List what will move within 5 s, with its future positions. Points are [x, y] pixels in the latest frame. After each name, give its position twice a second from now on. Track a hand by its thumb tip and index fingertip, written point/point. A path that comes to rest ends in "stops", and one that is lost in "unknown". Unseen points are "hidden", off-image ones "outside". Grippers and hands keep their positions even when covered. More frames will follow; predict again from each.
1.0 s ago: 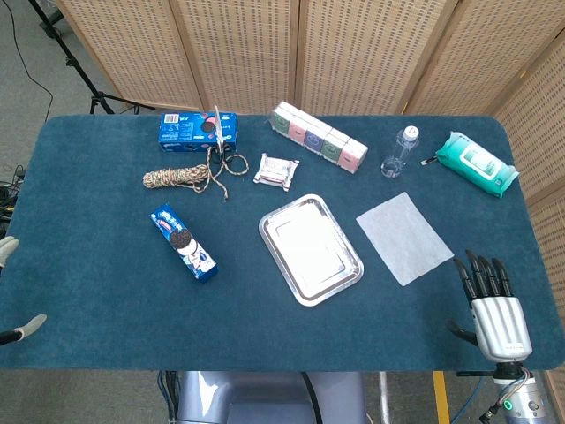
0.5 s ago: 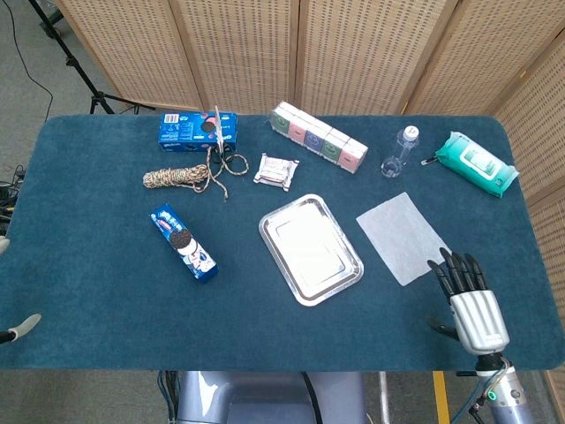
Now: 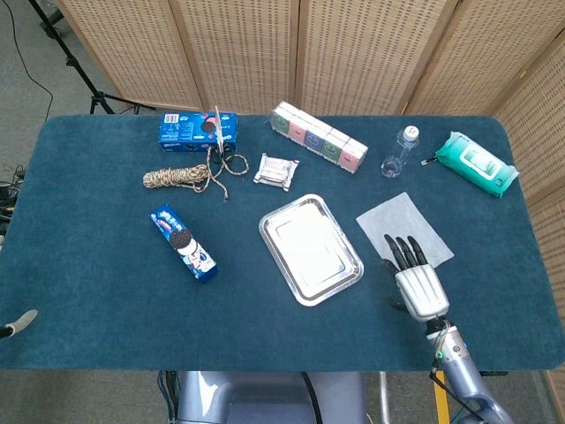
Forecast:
white paper sheet: [404, 238] [404, 238] [404, 238] [404, 238] [404, 237] [404, 235] [396, 223] [345, 201] [328, 226] [323, 245] [317, 249]
right robot hand: [389, 300]/[383, 261] [394, 293]/[384, 256] [402, 291]/[393, 258] [406, 287]/[400, 257] [408, 283]/[403, 260] [409, 280]/[405, 261] [398, 263]/[395, 245] [360, 220]/[358, 201] [339, 260]/[332, 243] [323, 287]/[318, 274] [314, 290]/[309, 277]

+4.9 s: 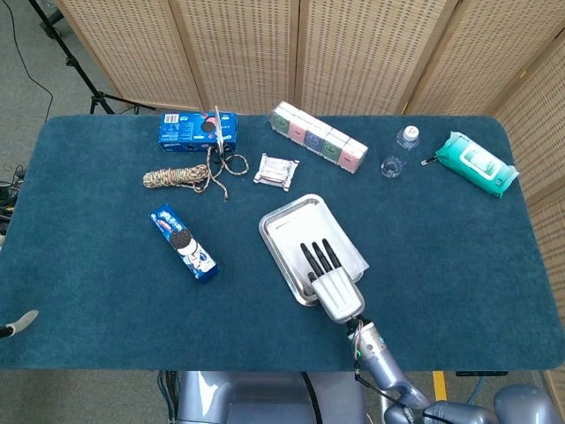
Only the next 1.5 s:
right robot hand: [316, 290]/[311, 276] [308, 292]/[303, 278] [307, 292]/[301, 275] [305, 297]/[296, 272]

